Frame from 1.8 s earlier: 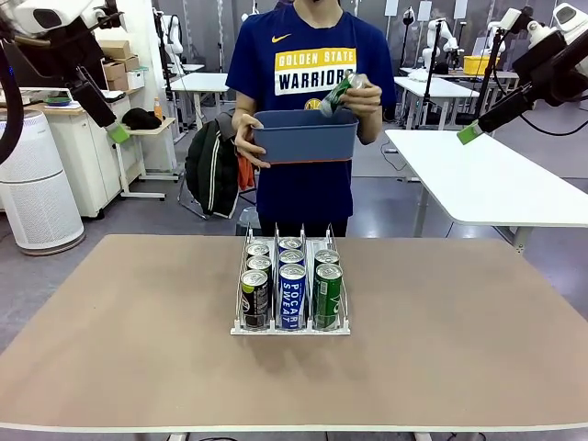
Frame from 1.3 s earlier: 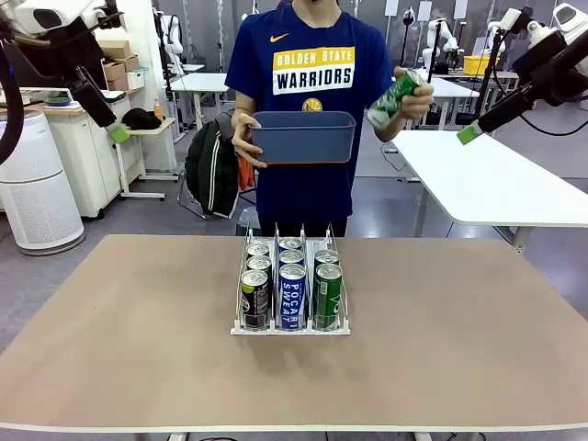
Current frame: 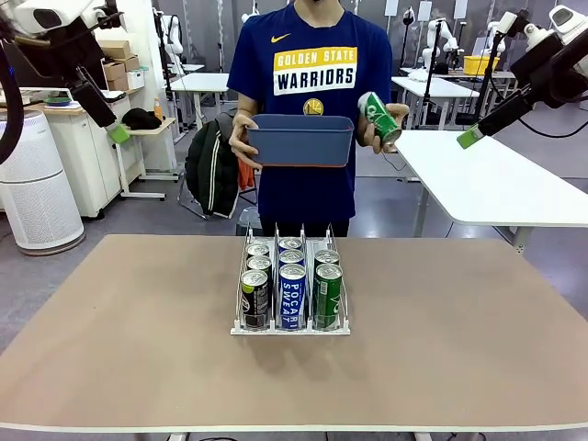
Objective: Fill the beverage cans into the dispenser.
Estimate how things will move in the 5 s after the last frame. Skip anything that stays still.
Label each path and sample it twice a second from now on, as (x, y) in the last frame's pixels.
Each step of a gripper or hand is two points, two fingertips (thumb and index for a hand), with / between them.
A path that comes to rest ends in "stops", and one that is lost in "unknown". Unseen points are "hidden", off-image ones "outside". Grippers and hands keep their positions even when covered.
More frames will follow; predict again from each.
green soda can: (379, 118) (390, 140) (395, 152) (398, 159) stops
right gripper: (460, 143)/(466, 136) (460, 143)/(465, 136) (460, 144)/(466, 137) (451, 153)/(456, 145) (431, 157)/(434, 148) (414, 160)/(416, 150) (402, 167)/(405, 156) (400, 167)/(402, 157) stops
hand on the right: (369, 111)/(387, 107) (371, 122)/(397, 133) (368, 155)/(407, 162) (372, 163)/(413, 170) (372, 164)/(413, 173) (372, 165)/(414, 174) (374, 165)/(416, 174) (374, 165)/(417, 173) (375, 165)/(418, 172) (376, 165)/(421, 172) (377, 166)/(427, 172)

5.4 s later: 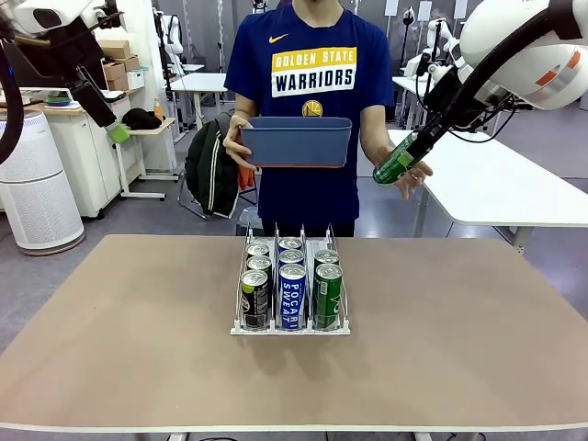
green soda can: (400, 158) (399, 160) (399, 161) (406, 160) (455, 195) (463, 255) (446, 281) (434, 285) (387, 295) (354, 289) (343, 289)
right gripper: (401, 163)/(398, 156) (401, 165)/(397, 158) (401, 165)/(397, 159) (409, 163)/(404, 158) (459, 199)/(453, 191) (471, 261)/(462, 250) (456, 288)/(446, 275) (444, 294)/(434, 279) (395, 307)/(387, 290) (358, 304)/(354, 286) (347, 301)/(343, 284)
hand on the right: (379, 166)/(432, 173) (367, 176)/(417, 173) (373, 172)/(410, 171) (364, 132)/(364, 155) (347, 131)/(339, 153) (345, 139)/(339, 160) (342, 136)/(335, 157) (347, 137)/(340, 158) (345, 136)/(339, 156) (345, 136)/(338, 157) outside

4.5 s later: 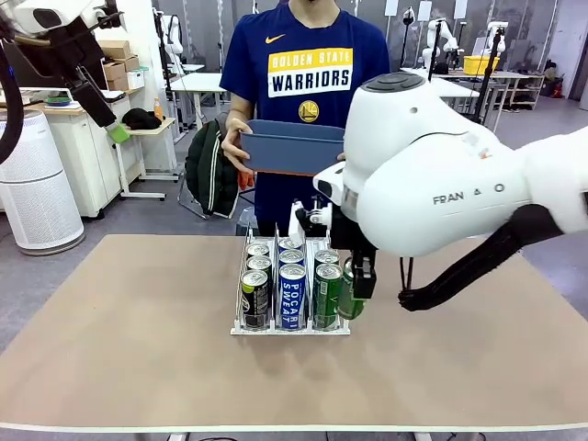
green soda can: (354, 289) (343, 289) (332, 289) (326, 285) (326, 295) stops
green soda can: (327, 296) (325, 291) (323, 286) (322, 279) stops
green soda can: (325, 279) (325, 275) (324, 271) hidden hidden hidden hidden hidden (324, 266) stops
right gripper: (358, 304)/(354, 286) (347, 301)/(343, 284) (336, 299)/(332, 283) (329, 294)/(326, 279) (329, 303)/(326, 288) (331, 302)/(328, 287) (331, 304)/(329, 285) (331, 302)/(328, 278) (331, 282)/(328, 261) (336, 249)/(334, 230) (362, 210)/(361, 194)

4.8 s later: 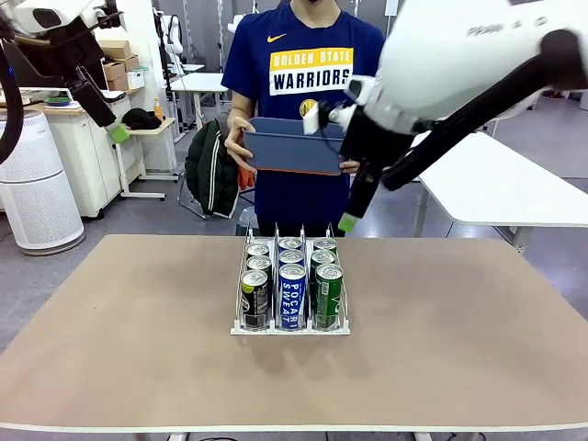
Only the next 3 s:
blue plastic bin: (297, 146) (298, 147) (299, 147) (302, 148) (305, 150) (310, 149) (315, 151)
right gripper: (345, 230)/(342, 212) (389, 180)/(389, 167) (433, 130)/(435, 122) stops
hand on the left: (254, 130)/(253, 156) (256, 131)/(254, 157) (257, 131)/(255, 157) (261, 133)/(260, 159) (265, 136)/(264, 160) (266, 131)/(268, 162) (269, 130)/(272, 164)
hand on the right: (347, 136)/(341, 156) (348, 136)/(342, 157) (349, 137)/(343, 157) (350, 134)/(349, 160) (350, 131)/(356, 162) (354, 131)/(360, 164) (358, 134)/(365, 167)

